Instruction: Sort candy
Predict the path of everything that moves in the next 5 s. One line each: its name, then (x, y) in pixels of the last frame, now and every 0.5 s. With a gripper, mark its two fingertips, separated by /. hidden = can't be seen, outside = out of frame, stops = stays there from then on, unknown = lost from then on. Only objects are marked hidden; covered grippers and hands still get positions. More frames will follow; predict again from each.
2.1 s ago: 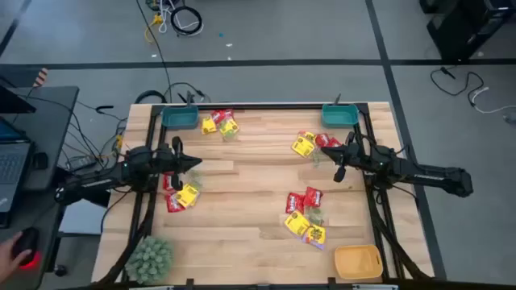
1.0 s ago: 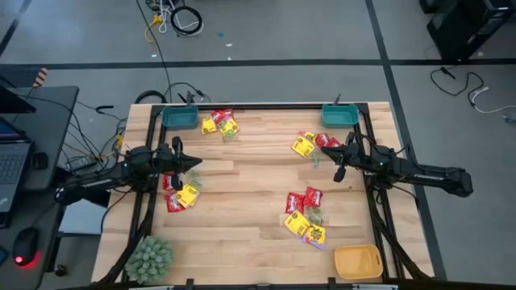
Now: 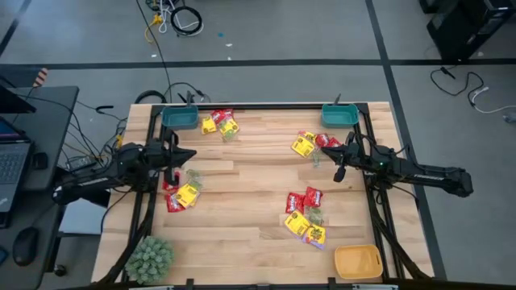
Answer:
robot's left gripper: (197, 152)/(197, 153) (208, 151)/(208, 152) (213, 145)/(213, 145) (208, 136)/(210, 140) (206, 129)/(210, 137) (208, 126)/(213, 134) (208, 129)/(211, 133) (210, 131)/(210, 131) (197, 115)/(197, 115) (184, 114)/(184, 114) (189, 119)/(189, 119)

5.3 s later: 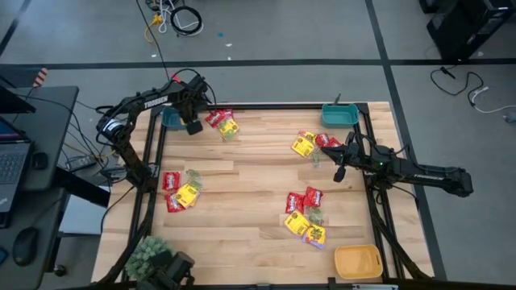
green candy in clear wrapper: (229, 135) (229, 135) (229, 135) (229, 135) (229, 135) (229, 135) hidden hidden (236, 143) stops
robot's left gripper: (190, 120)/(190, 120) (190, 120)/(190, 121) (192, 113)/(194, 117) (214, 120)/(216, 124) (224, 128)/(224, 128) (225, 137)/(225, 137) (228, 136)/(229, 138) (225, 130)/(227, 136) (225, 133)/(226, 135) (235, 135)/(235, 135) (247, 136)/(247, 136)

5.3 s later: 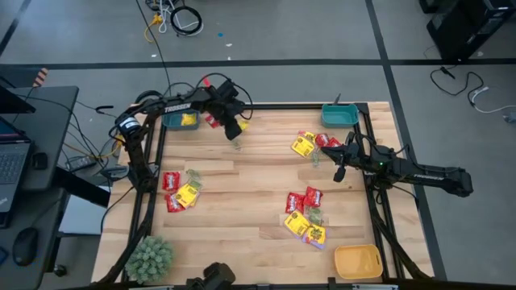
yellow candy packet: (239, 122) (215, 113) (191, 103) (190, 106) (188, 108) (186, 109) (187, 112) hidden hidden hidden hidden
robot's left gripper: (237, 129)/(237, 129) (209, 114)/(209, 114) (187, 109)/(187, 109) (194, 111)/(194, 111) (182, 118)/(182, 118) (183, 115)/(183, 115) (190, 119)/(190, 119) (189, 120)/(191, 120) (191, 119)/(194, 121) (200, 120)/(200, 120) (197, 122)/(199, 125)

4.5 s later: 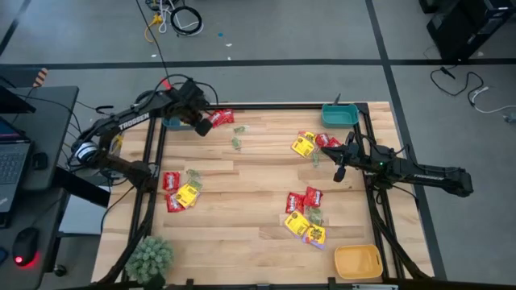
small yellow candy packet: (189, 120) (189, 120) (189, 120) (189, 120) hidden hidden hidden (210, 136) stops
teal plastic bin: (180, 117) (180, 117) (181, 118) (183, 120) (190, 124) (197, 129) (201, 132) stops
robot's left gripper: (200, 120)/(200, 120) (197, 122)/(199, 125) (192, 118)/(196, 123) (194, 122)/(199, 126) (202, 128)/(203, 129) (214, 137)/(214, 137) (218, 143)/(220, 146) (227, 134)/(229, 138) (220, 160)/(220, 160) (198, 192)/(198, 192) (188, 206)/(188, 211)
robot's right gripper: (321, 148)/(321, 148) (322, 147)/(322, 147) (322, 147)/(322, 147) (322, 147)/(322, 147) (322, 147)/(322, 147) (323, 144)/(323, 144) (325, 149)/(325, 149) (319, 151)/(319, 151) (294, 157)/(294, 157) (274, 173)/(274, 172) (266, 178)/(266, 175)

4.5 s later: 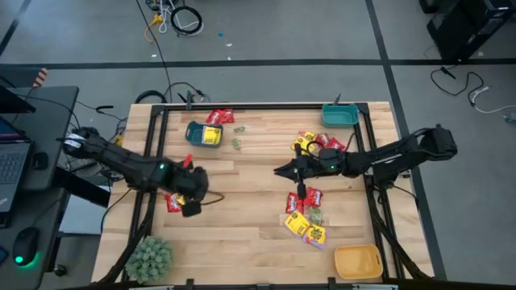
yellow candy packet: (187, 195) (187, 195) (187, 195) hidden hidden hidden (187, 197) hidden hidden (202, 143) (197, 134)
robot's left gripper: (198, 192)/(198, 192) (188, 206)/(188, 211) (185, 203)/(186, 210) (183, 200)/(184, 206) (191, 207)/(191, 207) (197, 201)/(197, 202) (193, 204)/(193, 213) (190, 206)/(190, 210) (196, 193)/(196, 193) (198, 155)/(198, 155) (197, 136)/(197, 136)
robot's right gripper: (274, 173)/(274, 172) (266, 178)/(266, 175) (266, 179)/(265, 174) (266, 181)/(266, 176) stops

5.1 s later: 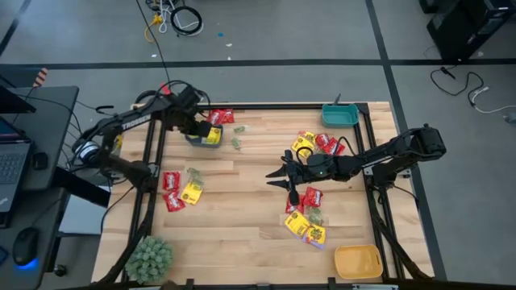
robot's left gripper: (198, 135)/(198, 135) (198, 133)/(199, 133) (195, 136)/(201, 137) (194, 133)/(194, 133) (194, 136)/(194, 136) (186, 131)/(186, 131) (188, 130)/(188, 131) (193, 130)/(193, 130) (200, 137)/(200, 137) (200, 182)/(200, 182) (189, 199)/(189, 203)

